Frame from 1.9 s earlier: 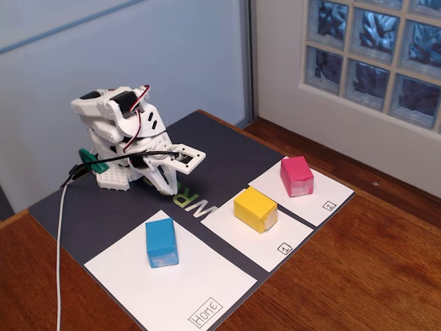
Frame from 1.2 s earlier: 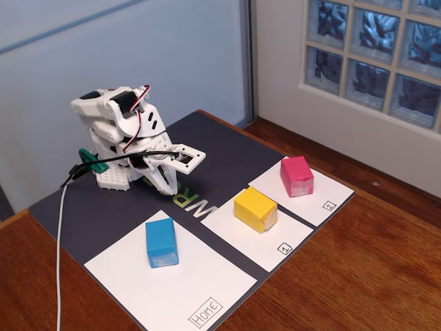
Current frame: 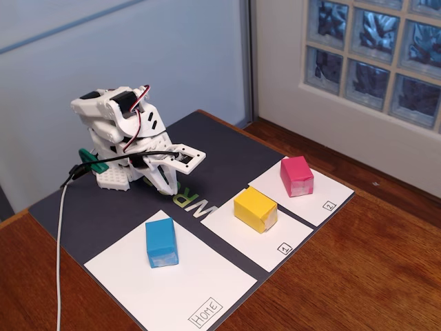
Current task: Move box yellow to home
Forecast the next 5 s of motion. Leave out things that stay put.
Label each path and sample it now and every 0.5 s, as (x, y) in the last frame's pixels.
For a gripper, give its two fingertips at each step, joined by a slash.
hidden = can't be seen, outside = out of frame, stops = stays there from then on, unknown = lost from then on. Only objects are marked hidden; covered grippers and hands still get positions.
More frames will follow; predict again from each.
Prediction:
gripper: (167, 195)/(167, 195) (166, 197)/(166, 197) (184, 173)/(184, 173) (230, 142)/(230, 142) (246, 149)/(246, 149) (252, 175)/(250, 177) (257, 180)/(242, 198) (260, 179)/(237, 207) (264, 186)/(238, 210) (265, 197)/(240, 218) (269, 204)/(245, 223)

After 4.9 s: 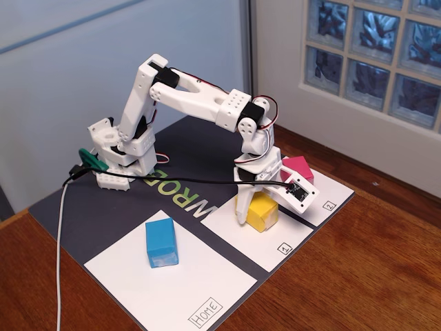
yellow box: (256, 210) (259, 208) (262, 202) (258, 190) (224, 214) (196, 244) (171, 274) (163, 284) (154, 294) stops
gripper: (268, 203)/(244, 223) (268, 206)/(254, 217) (268, 203)/(256, 216) (268, 191)/(255, 205) (238, 217)/(221, 231) (204, 250)/(184, 263) (185, 275)/(164, 287) (164, 289)/(142, 301) (166, 295)/(144, 306) (167, 296)/(138, 310) (173, 291)/(141, 305)

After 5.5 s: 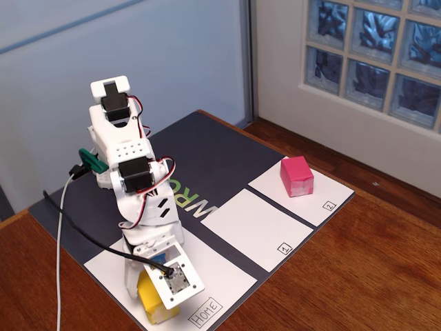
gripper: (171, 285)/(139, 298) (167, 272)/(135, 284) (169, 241)/(155, 246) (189, 205)/(189, 205) (205, 169)/(205, 169) (193, 170)/(193, 170) (180, 181)/(180, 181) (176, 187)/(176, 187) (173, 194)/(173, 194) stops

